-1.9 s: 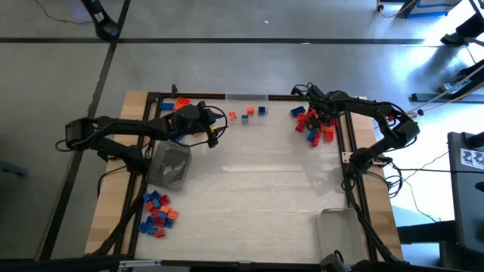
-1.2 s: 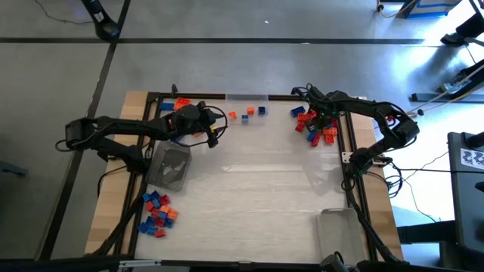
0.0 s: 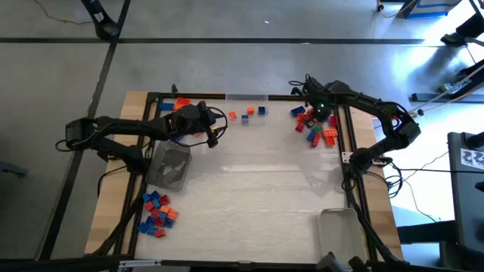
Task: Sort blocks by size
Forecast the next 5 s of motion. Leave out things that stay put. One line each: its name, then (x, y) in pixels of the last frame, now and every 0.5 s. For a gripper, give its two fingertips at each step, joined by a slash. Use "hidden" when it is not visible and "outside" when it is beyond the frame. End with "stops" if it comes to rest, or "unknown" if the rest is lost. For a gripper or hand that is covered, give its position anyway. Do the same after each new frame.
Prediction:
robot's left gripper: (225, 117)/(228, 127) (225, 117)/(228, 127) (225, 117)/(228, 127) (225, 117)/(228, 127) (209, 115)/(214, 124) (195, 117)/(200, 124) (214, 110)/(218, 120) (209, 140)/(210, 150) (188, 180)/(190, 190) (179, 202)/(183, 212) (176, 215)/(179, 224)
robot's right gripper: (317, 118)/(317, 118) (291, 109)/(291, 109) (260, 99)/(260, 99) (252, 103)/(255, 100) (258, 111)/(262, 105) (254, 122)/(256, 114) (255, 123)/(257, 115) (256, 124)/(258, 116) stops

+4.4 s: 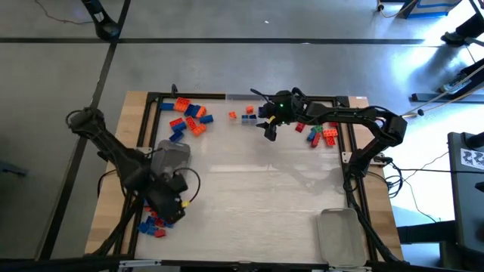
robot's left gripper: (181, 198)/(184, 208) (178, 213)/(181, 222) (173, 213)/(174, 219) (172, 210)/(173, 214) (181, 205)/(181, 208) (192, 195)/(192, 199) (194, 193)/(194, 202) (182, 206)/(183, 217) (181, 202)/(182, 212) (184, 202)/(184, 208) (200, 185)/(201, 192)
robot's right gripper: (257, 125)/(259, 117) (258, 126)/(260, 118) (258, 126)/(260, 119) (258, 126)/(261, 119) (260, 128)/(262, 121) (261, 129)/(264, 122) (261, 131)/(263, 124) (262, 132)/(264, 125) (262, 131)/(264, 124) (262, 136)/(264, 128) (272, 131)/(273, 122)

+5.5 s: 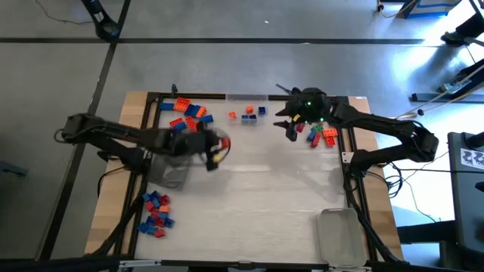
small orange block: (225, 142) (233, 112) (237, 102) (238, 104) stops
small red block: (164, 200) (164, 200) (164, 200) (164, 200) (164, 200) (164, 200) hidden hidden hidden (191, 199) (191, 200)
dark gray plastic container: (170, 165) (170, 165) (170, 165) (170, 165) (170, 165) (170, 165) (170, 165) (172, 164) (173, 161) (175, 158) (176, 157)
robot's left gripper: (226, 138)/(228, 144) (234, 104)/(237, 110) (240, 95)/(244, 102) (234, 103)/(238, 113) (211, 158)/(212, 170) (187, 199)/(191, 209) (167, 207)/(175, 212) (163, 199)/(172, 205) (172, 202)/(179, 208) (189, 198)/(195, 206) (191, 196)/(194, 207)

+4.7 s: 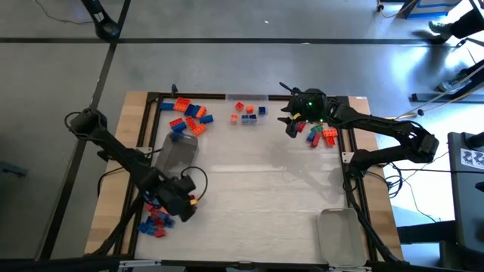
small red block: (191, 199) (191, 201) (191, 200) (192, 199) (194, 202) (221, 162) (239, 108) (240, 106) (243, 104) (249, 103) (249, 103)
robot's left gripper: (192, 199)/(197, 208) (191, 196)/(193, 207) (192, 194)/(194, 205) (193, 195)/(194, 202) (197, 197)/(198, 203) (222, 156)/(224, 163) (241, 106)/(244, 111) (240, 94)/(243, 99) (237, 90)/(243, 98) (236, 105)/(240, 116) (230, 142)/(232, 154)

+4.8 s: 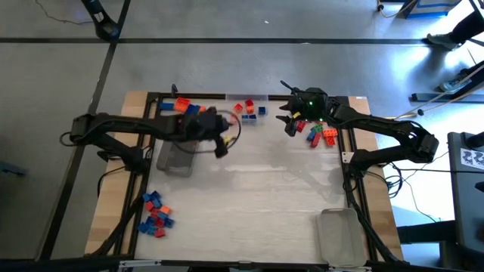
robot's left gripper: (233, 127)/(236, 138) (223, 166)/(224, 178) (192, 197)/(194, 209) (166, 210)/(174, 217) (161, 207)/(171, 213) (163, 207)/(172, 213) (166, 209)/(170, 212) (163, 209)/(171, 214) (165, 209)/(170, 213) (171, 205)/(175, 209) (204, 170)/(207, 175)

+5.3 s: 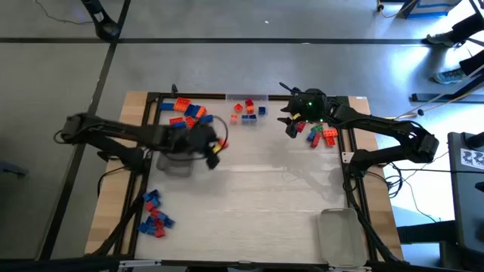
small orange block: (223, 144) (238, 109) (236, 107) (241, 103) stops
robot's left gripper: (223, 139)/(226, 144) (237, 107)/(240, 112) (234, 103)/(238, 108) (234, 101)/(240, 109) (233, 121)/(237, 132) (222, 164)/(222, 175) (212, 175)/(212, 186) (189, 190)/(192, 201) (177, 198)/(181, 208) (177, 200)/(181, 210) (172, 209)/(177, 218)

